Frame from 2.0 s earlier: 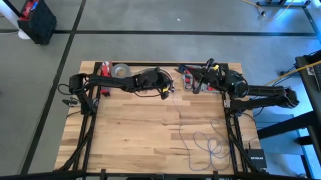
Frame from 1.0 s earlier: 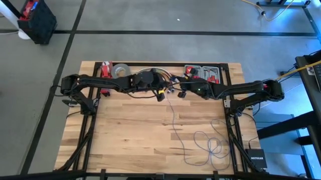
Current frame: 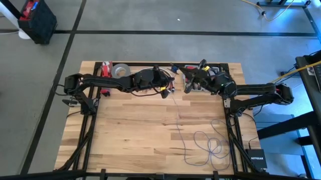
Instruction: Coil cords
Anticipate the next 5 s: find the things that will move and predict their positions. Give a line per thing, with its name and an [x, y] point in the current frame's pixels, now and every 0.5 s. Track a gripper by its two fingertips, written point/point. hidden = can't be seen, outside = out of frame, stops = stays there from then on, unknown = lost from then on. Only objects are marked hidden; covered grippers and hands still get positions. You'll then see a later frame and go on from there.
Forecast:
robot's left gripper: [173, 80]/[173, 81] [173, 82]/[173, 82] [172, 84]/[172, 86] [178, 86]/[179, 90] [179, 88]/[179, 89] [169, 81]/[169, 81] [161, 81]/[161, 81] [172, 89]/[172, 89] [174, 85]/[174, 85] stops
robot's right gripper: [180, 68]/[180, 67] [183, 62]/[183, 62] [179, 67]/[179, 67] [179, 67]/[179, 66] [179, 67]/[179, 67] [179, 71]/[179, 71] [181, 81]/[181, 81] [176, 74]/[176, 74] [169, 70]/[169, 70] [178, 68]/[178, 68] [187, 62]/[187, 62]

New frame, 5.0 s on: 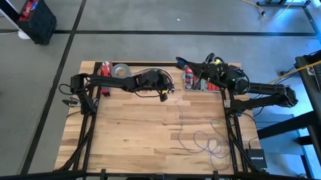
robot's left gripper: [173, 86]/[173, 86] [176, 87]/[177, 89] [178, 90]/[178, 95] [180, 91]/[180, 93] [165, 81]/[165, 81] [160, 81]/[160, 81] [155, 80]/[155, 80] [154, 79]/[154, 79] [170, 86]/[170, 86] [171, 89]/[171, 89] [172, 88]/[172, 88]
robot's right gripper: [187, 62]/[187, 62] [186, 64]/[186, 64] [186, 64]/[186, 64] [186, 64]/[186, 64] [182, 73]/[182, 73] [183, 80]/[183, 80] [179, 81]/[179, 81] [182, 82]/[182, 82] [176, 83]/[176, 83] [169, 74]/[169, 74] [169, 71]/[169, 71]

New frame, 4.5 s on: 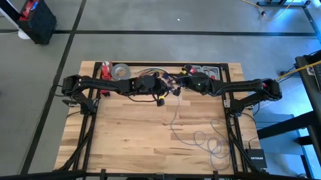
robot's left gripper: [171, 89]/[171, 89] [172, 88]/[172, 88] [171, 84]/[171, 84] [169, 83]/[169, 83] [169, 82]/[169, 82] [168, 83]/[168, 83] [163, 84]/[163, 84] [164, 82]/[164, 82] [171, 86]/[171, 86] [172, 85]/[172, 85] [179, 86]/[179, 86]
robot's right gripper: [169, 74]/[169, 74] [169, 71]/[169, 71] [168, 74]/[168, 74] [176, 72]/[176, 72] [184, 70]/[184, 69] [188, 67]/[188, 67] [185, 81]/[185, 81] [182, 85]/[182, 85] [174, 77]/[174, 77] [170, 72]/[170, 72] [178, 67]/[178, 67]

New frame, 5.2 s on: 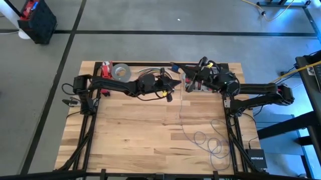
robot's left gripper: [182, 86]/[182, 86] [182, 86]/[182, 86] [181, 85]/[181, 88] [182, 88]/[182, 91] [184, 93]/[184, 96] [186, 93]/[186, 96] [187, 93]/[187, 93] [182, 88]/[182, 88] [184, 94]/[184, 94] [180, 92]/[180, 92] [177, 88]/[177, 88]

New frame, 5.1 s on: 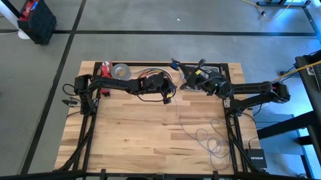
thin light blue cord: [201, 129] [200, 129] [200, 130] [200, 131] [200, 132] [200, 132] [200, 131] [200, 129] [201, 126] [199, 123] [195, 121]
robot's left gripper: [177, 88]/[177, 88] [177, 88]/[177, 88] [170, 83]/[170, 84] [164, 85]/[164, 85] [166, 92]/[166, 92] [173, 93]/[173, 94] [175, 92]/[175, 92] [175, 90]/[175, 90] [177, 92]/[177, 92] [172, 88]/[172, 88] [157, 79]/[157, 79]
robot's right gripper: [178, 65]/[179, 65] [178, 66]/[178, 66] [174, 76]/[174, 76] [184, 84]/[184, 84] [184, 91]/[184, 91] [175, 84]/[175, 84] [170, 75]/[170, 75] [178, 72]/[178, 72] [191, 65]/[191, 65] [188, 70]/[188, 70] [183, 81]/[183, 81]

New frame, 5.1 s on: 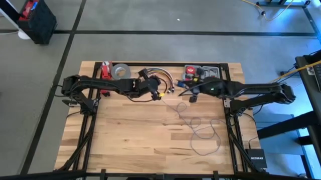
thin light blue cord: [194, 120] [195, 121] [195, 120] [194, 119] [194, 117] [193, 116] [191, 116] [190, 116] [190, 116] [190, 115] [192, 113]
robot's left gripper: [158, 80]/[158, 80] [169, 88]/[169, 88] [173, 88]/[173, 88] [173, 87]/[173, 87] [172, 85]/[172, 85] [170, 86]/[170, 86] [161, 79]/[161, 79] [162, 81]/[162, 81] [169, 85]/[169, 85] stops
robot's right gripper: [183, 82]/[183, 82] [177, 79]/[177, 79] [167, 73]/[167, 73] [174, 69]/[174, 69] [184, 70]/[184, 70] [191, 68]/[191, 68] [184, 78]/[184, 78] [179, 78]/[179, 78] [171, 78]/[171, 78] [170, 69]/[170, 69] [185, 60]/[185, 60]

